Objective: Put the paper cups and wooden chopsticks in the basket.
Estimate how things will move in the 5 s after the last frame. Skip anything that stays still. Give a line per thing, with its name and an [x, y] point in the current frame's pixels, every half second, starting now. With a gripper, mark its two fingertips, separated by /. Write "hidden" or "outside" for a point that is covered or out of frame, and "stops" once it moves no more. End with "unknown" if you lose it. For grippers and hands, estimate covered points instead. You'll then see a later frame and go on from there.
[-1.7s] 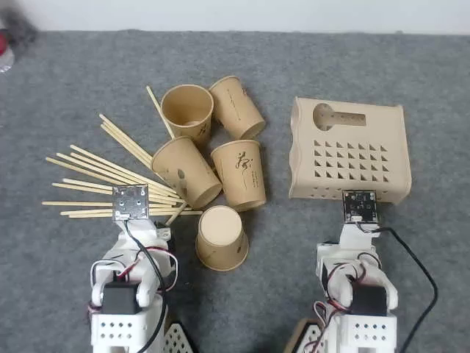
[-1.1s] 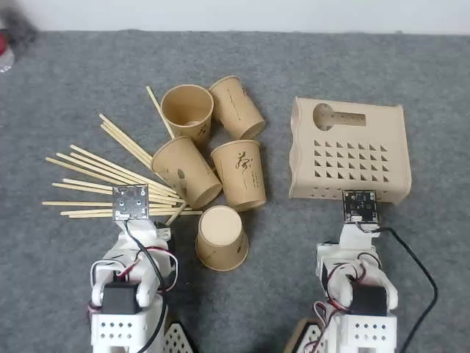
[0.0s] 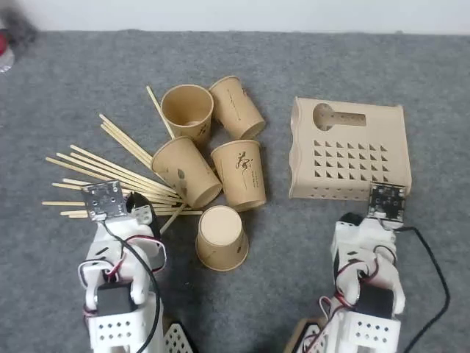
beige plastic basket: [350, 150] [350, 150] [350, 150] [350, 150] [350, 150] [350, 147] [354, 135] [358, 135] [361, 151] [364, 166] [361, 170]
left gripper: [128, 194]/[134, 192] [128, 204]/[136, 203] [128, 212]/[137, 213] stops
right gripper: [347, 214]/[354, 215] [360, 189]/[385, 185] [368, 157]/[408, 148] [345, 110]/[385, 95] [307, 110]/[339, 99] [309, 120]/[331, 112] [320, 113]/[329, 110] [348, 105]/[356, 104] [363, 120]/[371, 119] [379, 135]/[387, 135] [378, 139]/[387, 139]

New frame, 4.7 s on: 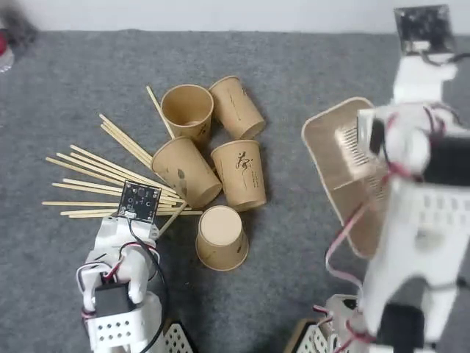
beige plastic basket: [366, 172] [357, 168] [349, 165] [352, 163] [359, 163] stops
brown paper cup: [188, 115] [188, 115] [188, 115] [188, 115] [188, 115] [188, 115] [188, 115] [193, 114] [209, 76] [314, 18] [390, 90]
brown paper cup: [186, 171] [186, 171] [186, 171] [186, 171] [186, 171] [186, 171] [186, 171] [184, 173] [179, 178] [180, 177] [183, 173]
left gripper: [130, 212]/[139, 213] [130, 212]/[139, 213] [130, 212]/[139, 213] [130, 212]/[139, 213] [124, 210]/[138, 210] [114, 208]/[140, 206] [94, 209]/[125, 202] [84, 209]/[115, 199] [86, 207]/[119, 198] stops
right gripper: [385, 141]/[394, 141] [373, 138]/[382, 138] [362, 135]/[371, 134] [361, 126]/[380, 126] [345, 128]/[377, 122] [268, 146]/[299, 126] [197, 145]/[217, 121] [184, 136]/[195, 122] [200, 104]/[208, 97] [305, 65]/[316, 57] [369, 122]/[379, 115]

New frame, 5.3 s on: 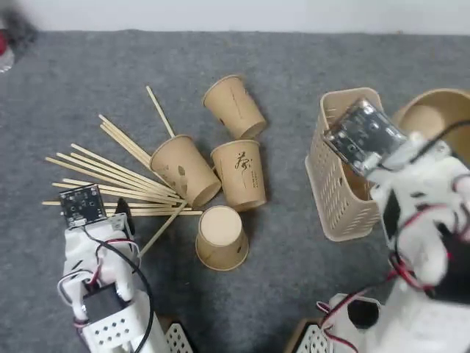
brown paper cup: [436, 132] [404, 149] [384, 160] [377, 167] [373, 172] stops
brown paper cup: [240, 174] [240, 174] [240, 174] [240, 174] [240, 174] [240, 174] [240, 174] [241, 177] [244, 186] [257, 158] [334, 98]
right gripper: [408, 157]/[417, 150] [381, 168]/[388, 160] [364, 175]/[373, 164] [349, 167]/[371, 144] [318, 162]/[350, 129] [235, 171]/[261, 145] [225, 151]/[243, 129] [232, 160]/[237, 141] [237, 171]/[239, 159] [250, 155]/[253, 147] [318, 125]/[323, 116]

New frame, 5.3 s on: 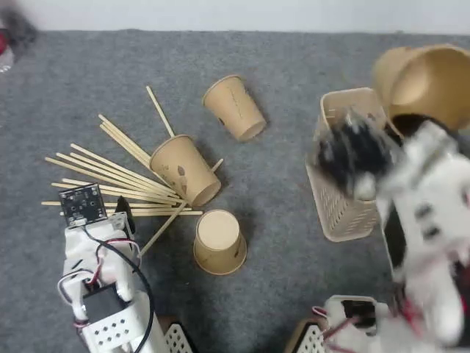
brown paper cup: [426, 88] [407, 123] [387, 158] [375, 169] stops
brown paper cup: [220, 243] [220, 243] [220, 243] [220, 243] [220, 243] [220, 242] [221, 240] [222, 241] [222, 241] [229, 219] [247, 201]
right gripper: [393, 126]/[401, 117] [384, 153]/[392, 144] [375, 180]/[382, 171] [352, 165]/[386, 129] [267, 204]/[291, 174] [227, 221]/[246, 196] [236, 207]/[254, 183] [228, 236]/[237, 206] [219, 241]/[223, 211] [240, 194]/[252, 168] [239, 197]/[250, 169]

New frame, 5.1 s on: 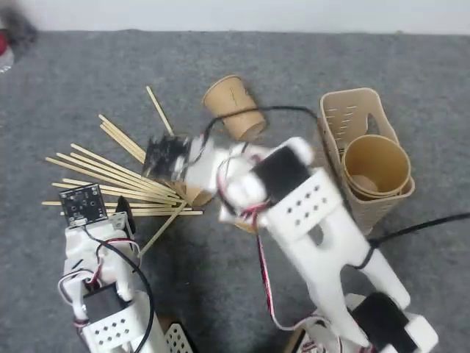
brown paper cup: [252, 197] [253, 196] [252, 195] [248, 193] [251, 190] [254, 181] [270, 169] [329, 163] [371, 183] [388, 169] [379, 164]
right gripper: [237, 200]/[248, 172] [234, 223]/[245, 196] [235, 219]/[247, 193] [240, 205]/[253, 184] [251, 190]/[257, 181] [260, 174]/[266, 165] [282, 154]/[288, 146] [339, 146]/[348, 139] [377, 164]/[387, 158] [395, 147]/[417, 137] [396, 136]/[445, 112]

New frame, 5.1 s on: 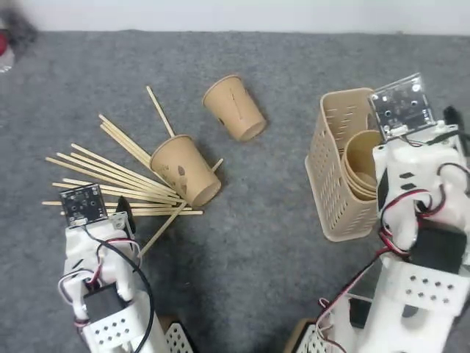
brown paper cup: [234, 107] [234, 107] [234, 107] [234, 107] [234, 107] [241, 106] [262, 99] [273, 96] stops
left gripper: [87, 205]/[121, 196] [85, 200]/[121, 191] [90, 165]/[133, 162] [142, 100]/[185, 110] [144, 58]/[176, 63] [181, 87]/[210, 96] [192, 96]/[219, 106] [195, 75]/[228, 76] [172, 72]/[206, 71] [125, 96]/[164, 93] [75, 126]/[120, 119]
right gripper: [397, 134]/[450, 107] [388, 169]/[451, 156] [366, 220]/[411, 214] [388, 219]/[414, 222] [408, 220]/[421, 218] [399, 217]/[412, 215] [397, 217]/[410, 215] [395, 217]/[408, 215] [394, 217]/[407, 215] [355, 176]/[368, 172] [307, 125]/[319, 118]

